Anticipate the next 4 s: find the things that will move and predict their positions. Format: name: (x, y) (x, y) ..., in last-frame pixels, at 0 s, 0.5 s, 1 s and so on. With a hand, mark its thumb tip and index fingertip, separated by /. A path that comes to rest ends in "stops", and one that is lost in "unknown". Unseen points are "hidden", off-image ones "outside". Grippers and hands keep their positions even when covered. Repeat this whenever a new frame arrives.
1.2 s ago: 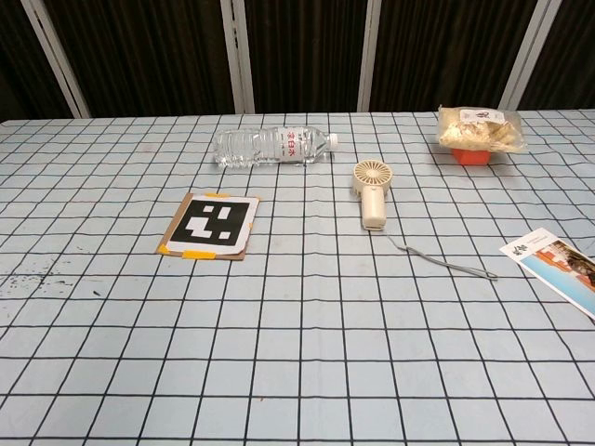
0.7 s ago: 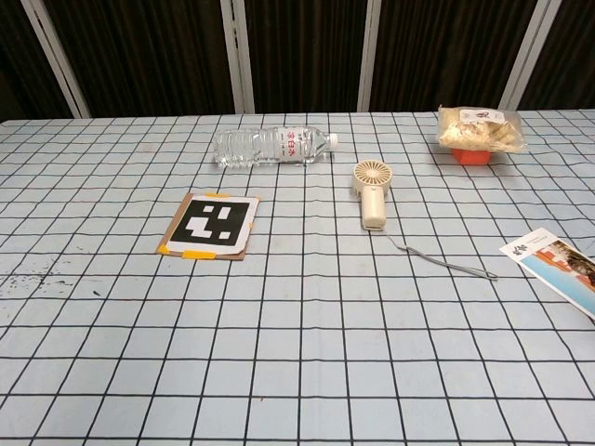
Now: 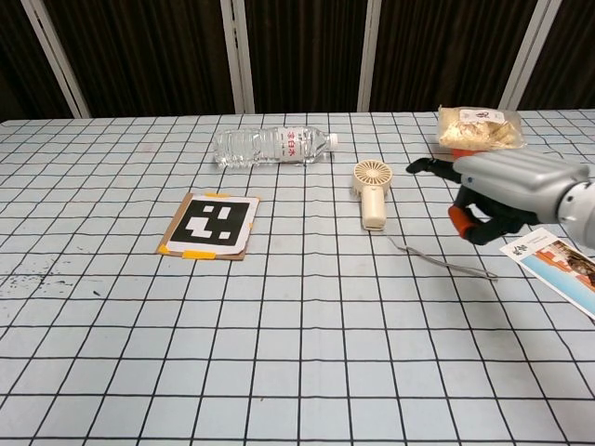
five-fingered robot hand: (453, 210)/(408, 169) (416, 214)/(380, 187) (411, 208)/(377, 182) (408, 211)/(375, 185) (406, 211)/(374, 184) (407, 213)/(374, 184) (410, 218)/(375, 187) (410, 219)/(376, 189) (428, 169)/(391, 136)

